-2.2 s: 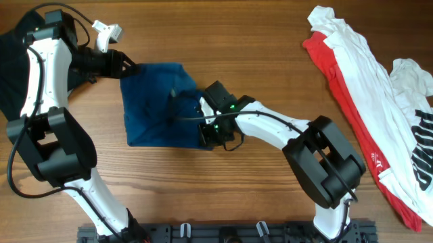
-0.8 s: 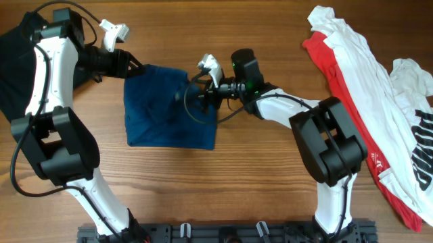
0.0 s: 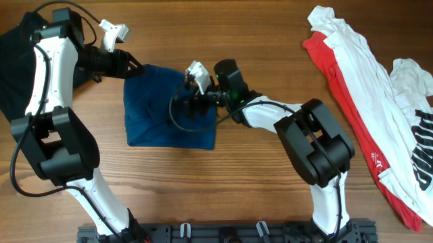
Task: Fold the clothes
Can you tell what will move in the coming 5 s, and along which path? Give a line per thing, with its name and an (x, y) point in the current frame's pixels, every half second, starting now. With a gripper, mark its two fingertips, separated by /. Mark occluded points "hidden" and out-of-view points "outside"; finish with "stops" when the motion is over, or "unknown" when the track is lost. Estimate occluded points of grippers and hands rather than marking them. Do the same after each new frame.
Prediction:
blue polo shirt: (167, 109) (166, 110) (165, 111) (169, 115) (174, 116) (176, 116) (176, 116) (176, 117) (185, 119) stops
robot's left gripper: (137, 70)/(144, 71) (137, 70)/(144, 71) (137, 70)/(144, 71) (141, 69)/(148, 70) (147, 70)/(154, 71) (156, 75)/(164, 77) (154, 73)/(162, 74) (156, 89)/(164, 88) (159, 104)/(163, 103) (160, 111)/(163, 111) (133, 86)/(157, 77)
robot's right gripper: (171, 106)/(184, 86) (163, 99)/(163, 98) (163, 104)/(164, 103) (168, 106)/(169, 106) (206, 122)/(211, 122) (209, 103)/(230, 102) (195, 132)/(200, 130) (214, 147)/(218, 147) (228, 125)/(234, 125) (223, 109)/(230, 109) (224, 111)/(231, 111)

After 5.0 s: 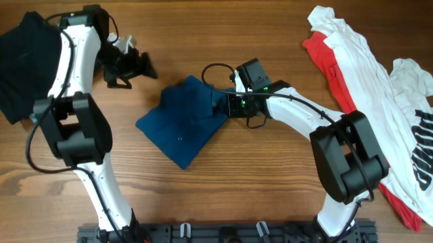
blue polo shirt: (185, 121) (185, 121) (185, 121) (188, 124) (174, 107) (96, 46) (43, 44) (32, 55) (30, 60) stops
robot's left gripper: (133, 86)/(157, 77) (157, 91)/(177, 85) (172, 101)/(190, 94) (191, 106)/(192, 106) (168, 88)/(170, 88) (86, 32)/(88, 32) (21, 25)/(23, 24) (8, 46)/(10, 44) outside (21, 37)/(49, 15) (115, 71)/(148, 63)
robot's right gripper: (224, 111)/(231, 111) (225, 112)/(232, 112) (225, 112)/(232, 112) (225, 113)/(232, 113) (242, 98)/(252, 97) (256, 102)/(267, 102) (257, 104)/(268, 103) (257, 104)/(268, 103) (251, 102)/(273, 102) (242, 80)/(276, 80) (262, 90)/(296, 94)

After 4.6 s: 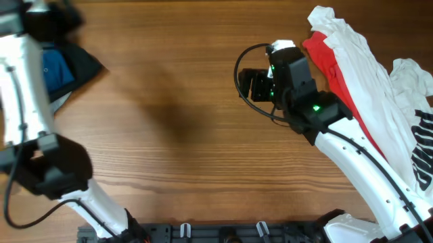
robot's left gripper: (57, 35)/(88, 18) (113, 73)/(147, 65) (90, 88)/(133, 82) (96, 129)/(137, 125) (98, 135)/(138, 131) (98, 135)/(138, 131) (97, 135)/(138, 131) (97, 135)/(138, 131) (97, 135)/(138, 131) (97, 136)/(138, 131) (90, 155)/(129, 147)
robot's right gripper: (241, 75)/(275, 75) (267, 95)/(301, 101) (279, 127)/(316, 131) (282, 130)/(317, 139) (278, 132)/(314, 141) (309, 99)/(346, 101) (319, 113)/(357, 113) (309, 124)/(344, 124) stops

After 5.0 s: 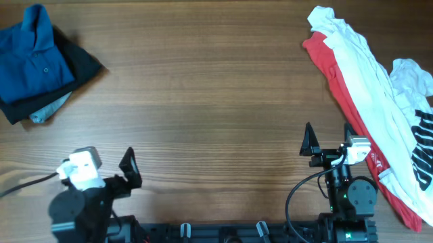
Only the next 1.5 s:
robot's left gripper: (90, 155)/(129, 147) (104, 125)/(141, 125) (113, 128)/(148, 129) (113, 128)/(148, 129)

